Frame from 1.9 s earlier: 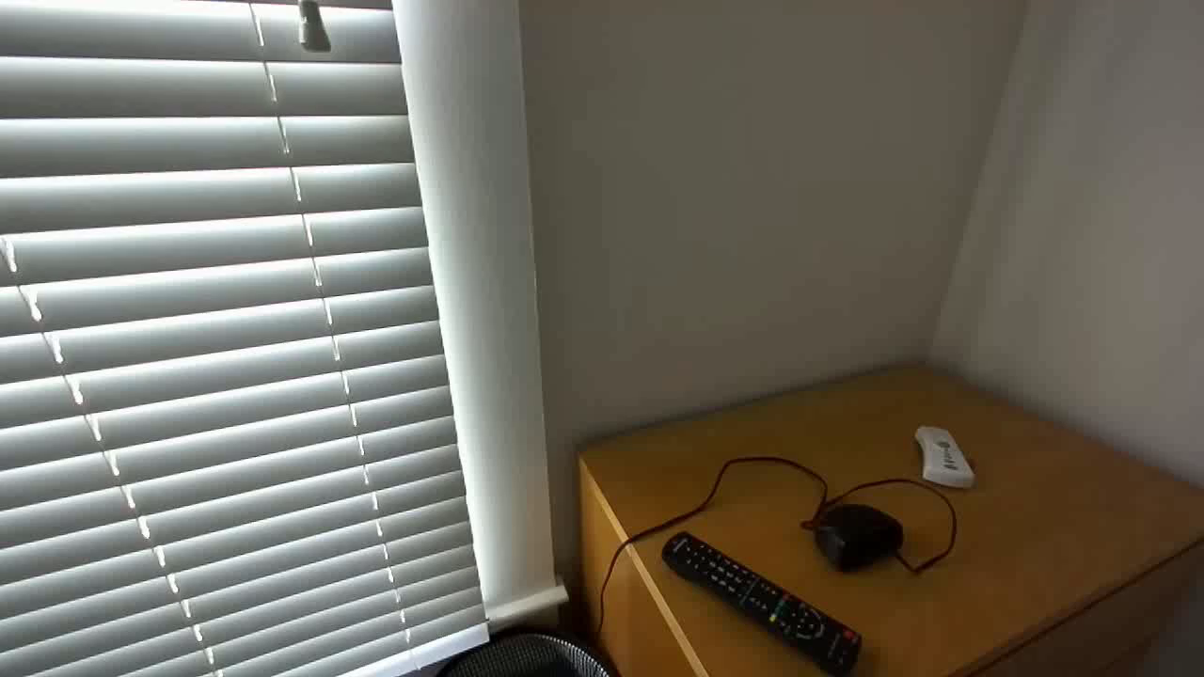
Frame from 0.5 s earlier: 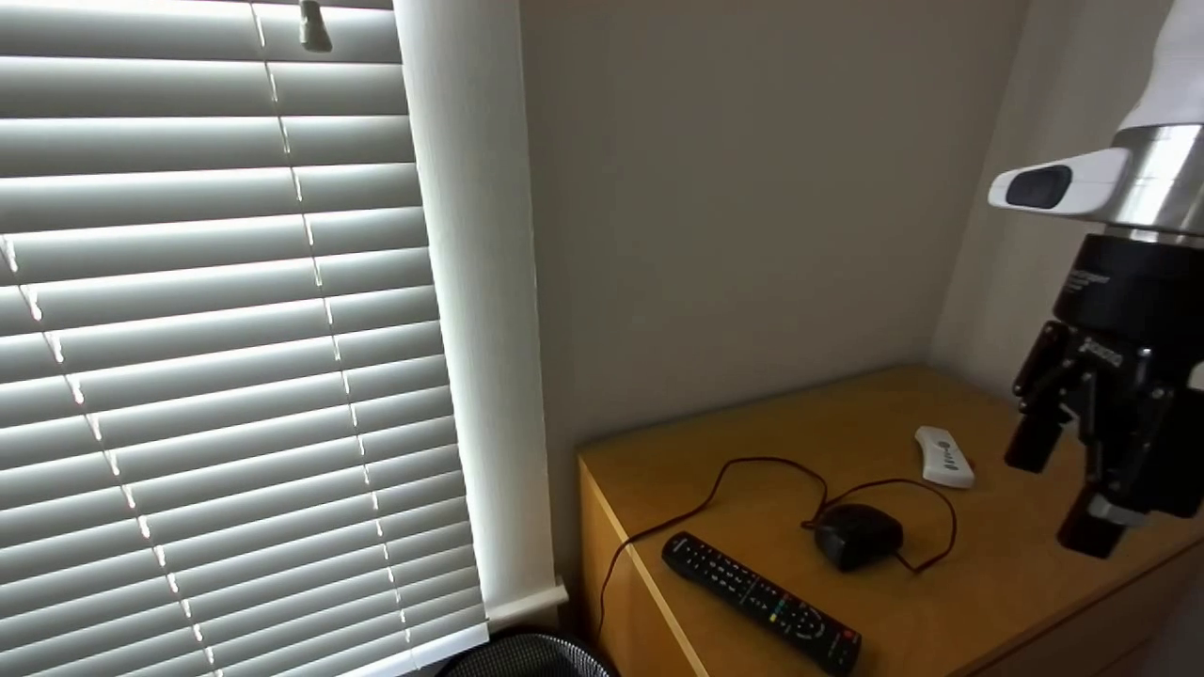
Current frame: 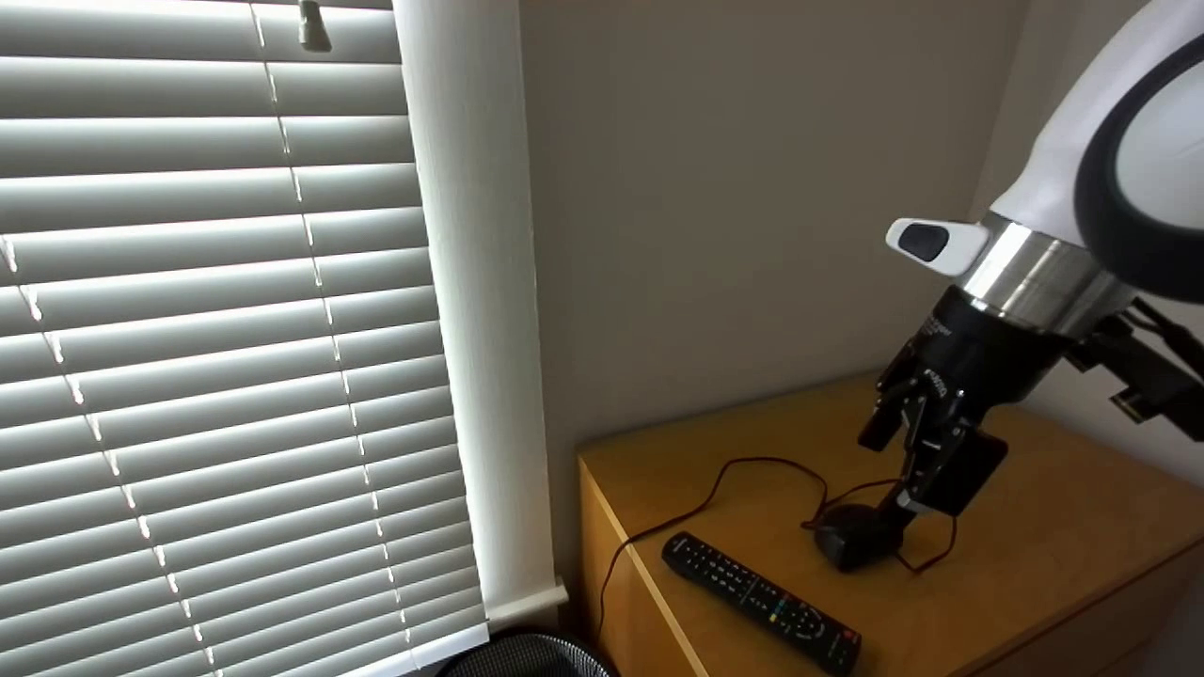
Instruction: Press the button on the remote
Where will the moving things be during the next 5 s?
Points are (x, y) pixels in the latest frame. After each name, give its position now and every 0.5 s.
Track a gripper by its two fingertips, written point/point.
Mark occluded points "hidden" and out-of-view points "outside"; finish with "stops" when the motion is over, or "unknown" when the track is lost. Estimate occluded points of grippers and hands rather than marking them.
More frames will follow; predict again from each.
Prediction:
gripper: (868, 448)/(887, 519) (817, 483)/(838, 554) (813, 479)/(834, 550) (756, 504)/(759, 565) (724, 517)/(721, 532) (694, 539)/(694, 540) (687, 549)/(687, 550) stops

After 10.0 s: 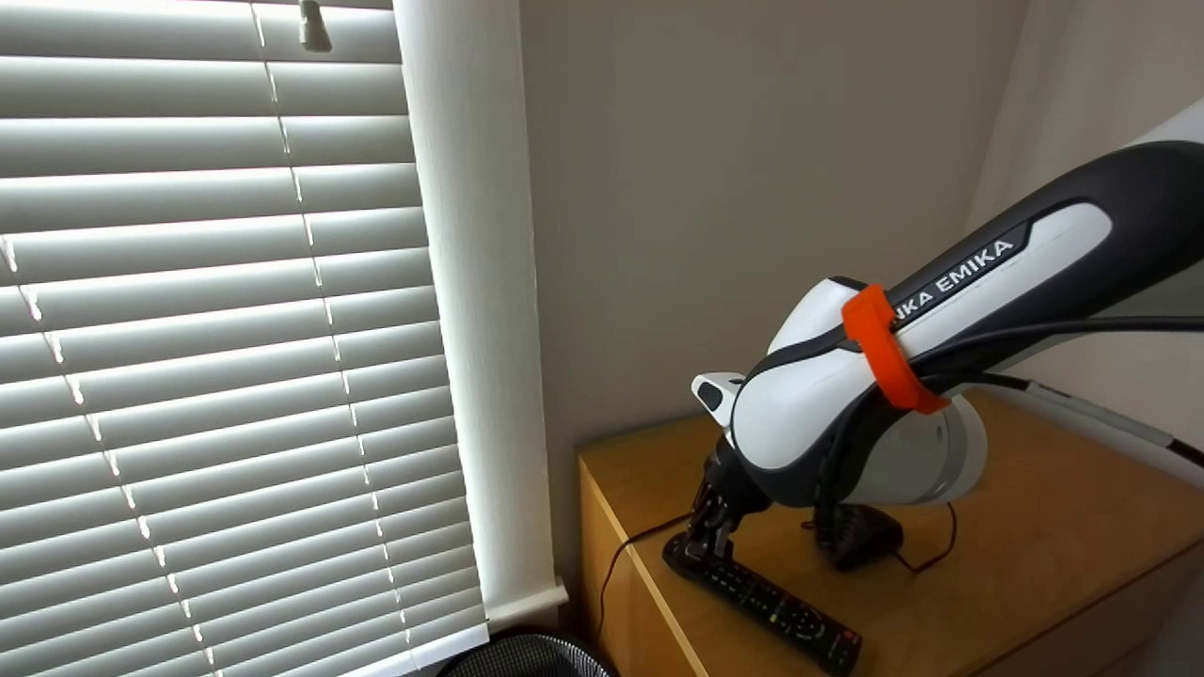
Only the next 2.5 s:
gripper: (681, 559)/(681, 559) (683, 560)/(683, 561) (679, 552)/(679, 553) (702, 505)/(701, 506) (819, 445)/(808, 468) (936, 396)/(899, 433)

